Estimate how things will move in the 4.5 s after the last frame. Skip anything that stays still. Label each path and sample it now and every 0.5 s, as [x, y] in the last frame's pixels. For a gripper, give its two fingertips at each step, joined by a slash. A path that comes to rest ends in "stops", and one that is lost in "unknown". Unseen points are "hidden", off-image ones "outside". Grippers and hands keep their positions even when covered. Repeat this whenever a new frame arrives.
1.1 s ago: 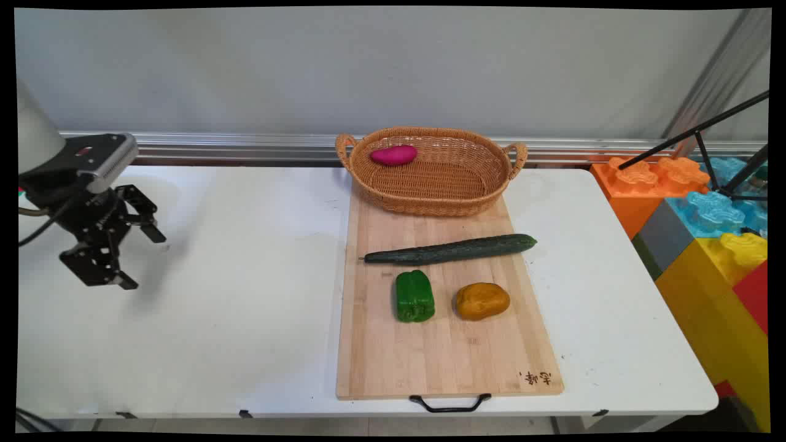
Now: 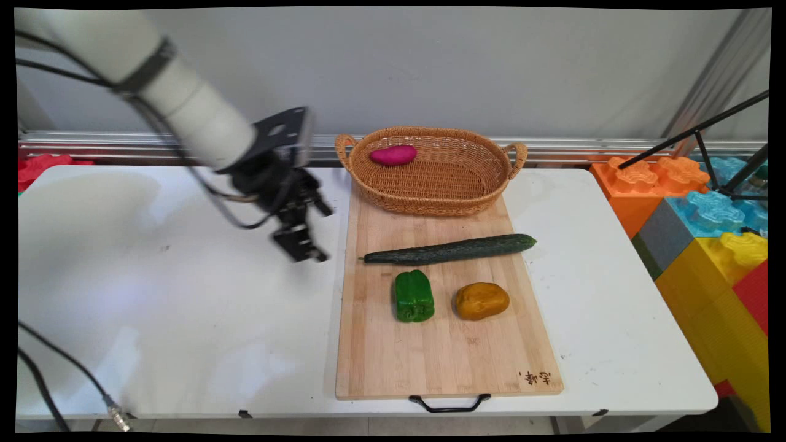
long dark green cucumber: [451, 250] [451, 250] [451, 250] [451, 249] [462, 220] [472, 191] [479, 155] [464, 131] [449, 150] [445, 163]
black robot gripper: [323, 258]/[329, 212] [411, 249]/[409, 205] [447, 258]/[444, 221] [459, 267]/[451, 237] [468, 237]/[462, 209] [478, 206]/[472, 180] [483, 169]/[479, 146] [470, 144]/[465, 123] [457, 154]/[451, 137] [454, 160]/[447, 146]

